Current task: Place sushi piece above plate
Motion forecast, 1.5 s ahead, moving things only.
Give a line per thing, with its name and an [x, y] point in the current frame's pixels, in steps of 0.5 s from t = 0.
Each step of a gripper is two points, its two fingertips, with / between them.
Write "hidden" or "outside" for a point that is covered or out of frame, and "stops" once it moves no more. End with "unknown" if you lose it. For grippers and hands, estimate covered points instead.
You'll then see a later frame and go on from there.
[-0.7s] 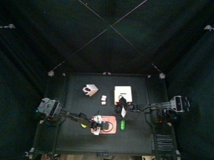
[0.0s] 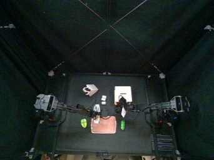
robot's left gripper: [104, 112]/[104, 117] [105, 105]/[105, 110] [104, 104]/[104, 109] [104, 104]/[104, 109]

